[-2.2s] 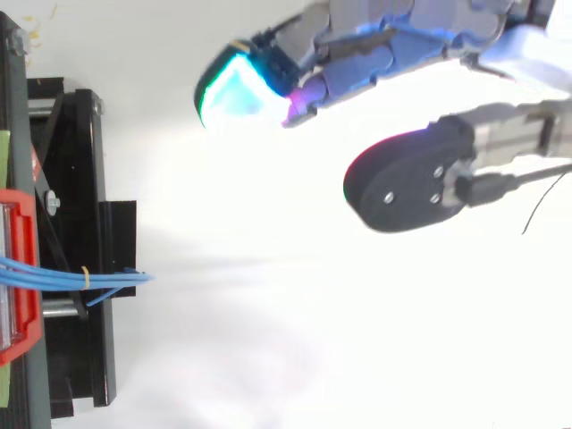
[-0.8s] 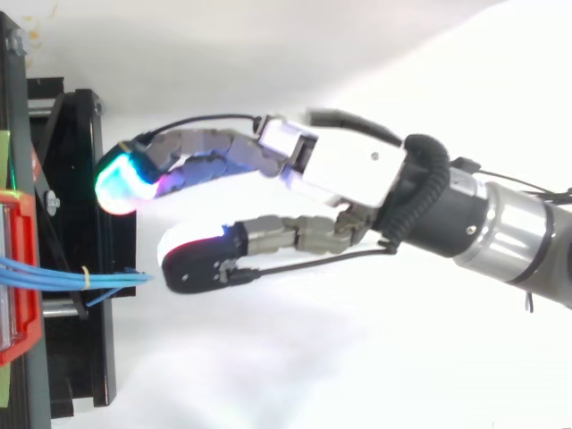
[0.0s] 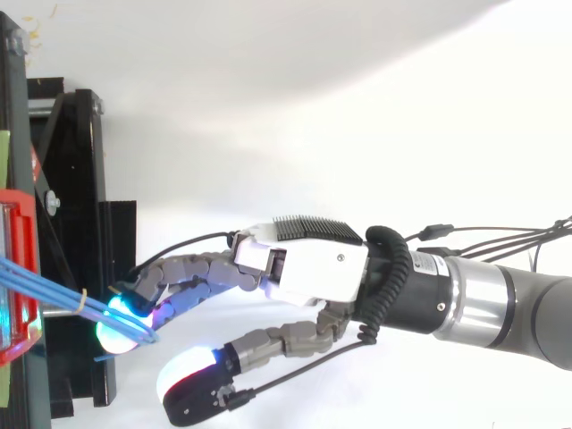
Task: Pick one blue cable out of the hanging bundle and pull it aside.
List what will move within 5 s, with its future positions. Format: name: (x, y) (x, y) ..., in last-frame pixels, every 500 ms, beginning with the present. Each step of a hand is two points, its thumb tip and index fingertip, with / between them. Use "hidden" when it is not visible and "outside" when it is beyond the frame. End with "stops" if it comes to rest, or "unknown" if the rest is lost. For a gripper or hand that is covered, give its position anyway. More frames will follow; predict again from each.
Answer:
single blue cable: (79, 297) (81, 307) (94, 302) (107, 278) (106, 243) (104, 219) (101, 218) (99, 215) (97, 210) stops
blue cable bundle with yellow band: (79, 307) (80, 316) (88, 314) (94, 295) (94, 260) (93, 237) (92, 237) (89, 238) (87, 240) stops
five-fingered robot hand: (163, 395)/(109, 348) (157, 411)/(108, 375) (162, 390)/(127, 369) (169, 352)/(147, 338) (164, 313)/(148, 299) (159, 286)/(147, 273) (146, 271)/(135, 270) (130, 249)/(120, 262) (133, 249)/(120, 249) (135, 249)/(120, 236) (128, 252)/(112, 243)

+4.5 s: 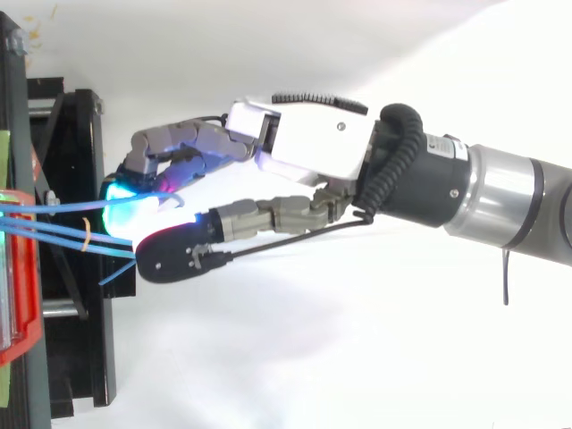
single blue cable: (95, 205) (98, 209) (101, 212) (104, 216) (108, 213) (113, 210) (120, 208) (141, 209) (143, 202) (142, 198) (145, 196)
five-fingered robot hand: (135, 248)/(120, 235) (127, 252)/(112, 244) (119, 256)/(104, 253) (112, 259)/(96, 262) (108, 243)/(106, 256) (104, 227)/(115, 250) (105, 218)/(126, 242) (126, 233)/(139, 230) (126, 226)/(141, 225) (126, 221)/(143, 223) (144, 218)/(159, 218)

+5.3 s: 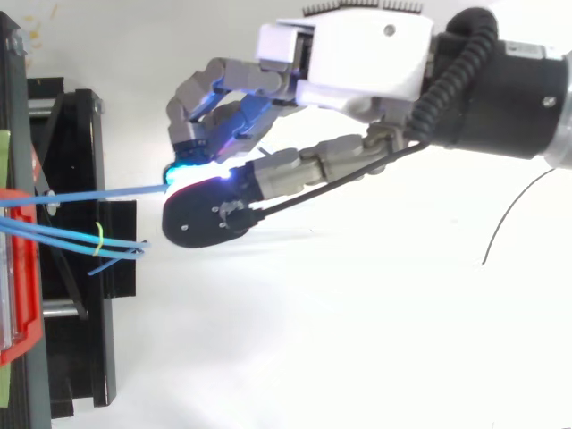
single blue cable: (147, 189) (166, 168) (173, 175) (193, 179) (217, 180) (216, 181) (211, 185) (208, 193) (200, 204) stops
five-fingered robot hand: (164, 209)/(181, 211) (208, 214)/(216, 197) (194, 179)/(220, 193) (196, 185)/(218, 193) (205, 204)/(217, 194) (199, 207)/(212, 196) (199, 209)/(213, 199) (208, 213)/(221, 204) (223, 215)/(233, 208) stops

